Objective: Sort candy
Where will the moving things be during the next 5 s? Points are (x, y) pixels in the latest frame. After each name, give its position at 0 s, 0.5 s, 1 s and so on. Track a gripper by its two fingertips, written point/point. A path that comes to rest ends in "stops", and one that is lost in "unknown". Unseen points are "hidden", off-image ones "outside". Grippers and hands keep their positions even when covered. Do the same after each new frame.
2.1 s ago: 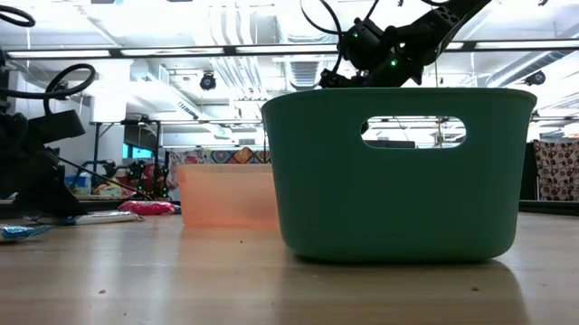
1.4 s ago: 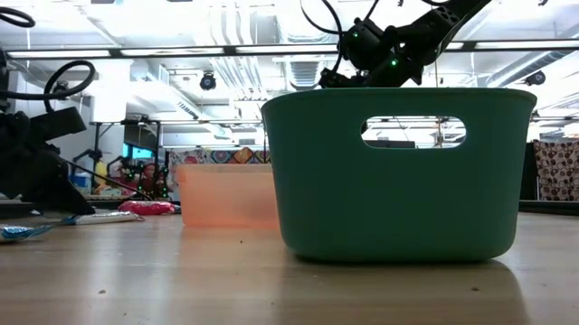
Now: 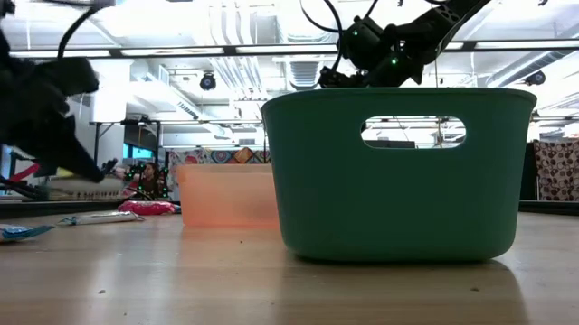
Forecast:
white Hershey's candy bar: (83, 189) (112, 132) (142, 76) (161, 45) (177, 21) (185, 9) (184, 8) (214, 34) (244, 60) hidden hidden
robot's left gripper: (102, 176)/(102, 176) (136, 93)/(136, 93) (155, 63)/(155, 63) (182, 9)/(182, 9) outside outside outside outside (187, 26)/(186, 22) (179, 73)/(179, 72) (178, 85)/(178, 85)
robot's right gripper: (310, 151)/(315, 152) (301, 108)/(298, 113) (272, 59)/(267, 61) (264, 8)/(257, 13) outside outside/(214, 1) (193, 14)/(194, 15) (206, 33)/(206, 33) (300, 93)/(298, 94) (360, 131)/(358, 132) (361, 132)/(353, 138)

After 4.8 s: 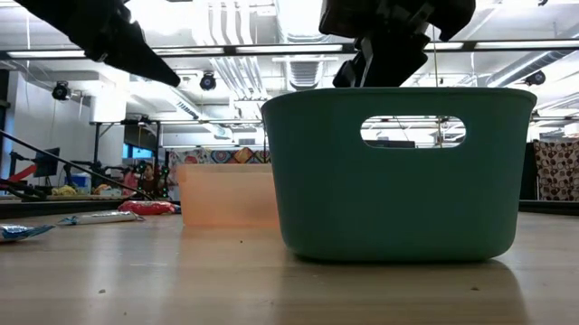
red wrapped candy bar: (147, 208) (147, 208) (147, 208) (147, 208) (147, 208) (146, 208) (145, 208) (153, 192) (177, 153) (203, 121) (237, 126)
robot's left gripper: (177, 81)/(178, 81) (166, 128)/(166, 127) (150, 161)/(150, 161) (147, 186)/(148, 187) (159, 193)/(161, 198) (151, 204)/(152, 214) (151, 204)/(152, 213) (152, 212)/(152, 212) (163, 182)/(164, 182) (220, 100)/(220, 100) (251, 125)/(251, 125)
robot's right gripper: (357, 134)/(351, 138) (370, 126)/(360, 134) (372, 125)/(361, 132) (371, 125)/(360, 132) (371, 125)/(360, 132) (370, 124)/(359, 132) (366, 122)/(357, 130) (366, 122)/(357, 130) (366, 122)/(357, 130) (391, 124)/(381, 132) (400, 71)/(392, 83)

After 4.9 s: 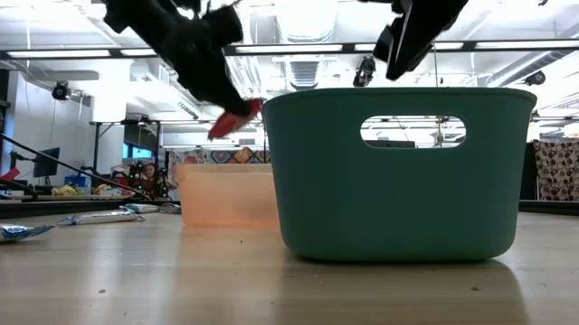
red wrapped candy bar: (235, 118) (242, 159) (242, 213) stops
robot's left gripper: (246, 114)/(246, 114) (249, 157)/(249, 157) (245, 166)/(244, 166) (243, 133)/(242, 132) (217, 99)/(215, 94) (214, 78)/(212, 72) (215, 77)/(213, 70) stops
robot's right gripper: (399, 81)/(391, 92) (400, 65)/(393, 78) (406, 83)/(401, 94) (412, 120)/(413, 123) (438, 161)/(440, 160) (469, 191)/(473, 189) (466, 203)/(469, 200) (463, 206)/(465, 203) (458, 205)/(459, 205) (457, 205)/(460, 200) (466, 214)/(468, 207)

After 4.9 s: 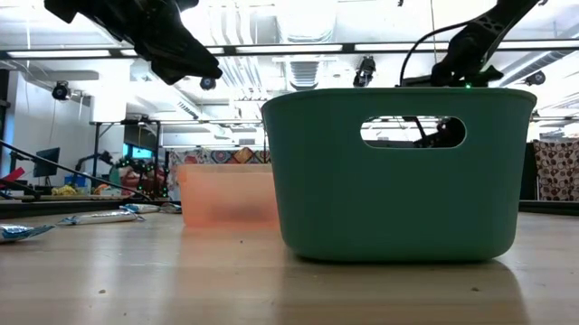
robot's right gripper: (469, 214)/(471, 207) (465, 221)/(466, 214) (464, 222)/(464, 219) (456, 214)/(456, 214) (384, 164)/(384, 164) (328, 120)/(329, 121) (325, 145)/(326, 145) (326, 147)/(329, 148) (326, 144)/(331, 147) (349, 131)/(350, 134) (395, 173)/(395, 174)

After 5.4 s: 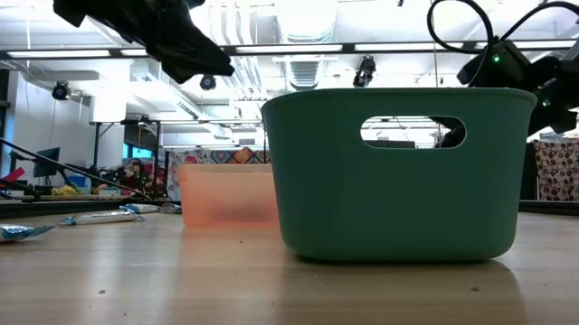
robot's left gripper: (230, 71)/(228, 65) (233, 65)/(231, 59) (233, 65)/(231, 59) (233, 65)/(231, 59) (233, 65)/(231, 59) (235, 65)/(232, 59) (222, 85)/(220, 80) (193, 118)/(189, 114) (182, 126)/(179, 122) (126, 157)/(123, 154) (99, 179)/(94, 179)
robot's right gripper: (409, 193)/(408, 193) (403, 216)/(403, 214) (395, 239)/(396, 235) (395, 233)/(396, 232) (380, 182)/(380, 182) (335, 137)/(336, 138) (316, 150)/(317, 150) (308, 165)/(309, 165) (305, 165)/(312, 164) (310, 154)/(319, 153) (318, 124)/(324, 126)

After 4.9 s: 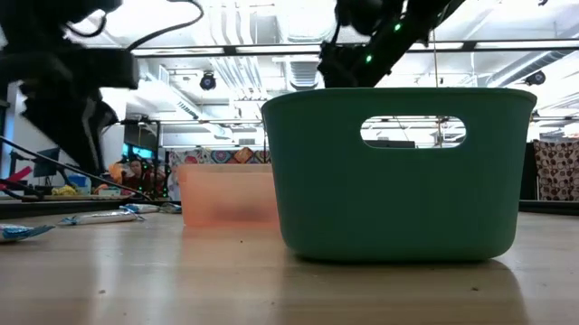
white candy bar with blue ends: (101, 218) (101, 218) (101, 218) (104, 218) (112, 218) (121, 219) (125, 219) (125, 219) (128, 219) (133, 217) (123, 217)
robot's left gripper: (100, 173)/(95, 172) (108, 193)/(102, 198) (105, 217)/(101, 222) (101, 222)/(100, 225) (109, 208)/(106, 209) (114, 190)/(113, 190) (135, 180)/(130, 181) (133, 206)/(125, 212) (127, 231)/(123, 237) (130, 227)/(130, 227) (125, 212)/(124, 212)
robot's right gripper: (317, 130)/(323, 131) (325, 112)/(330, 115) stops

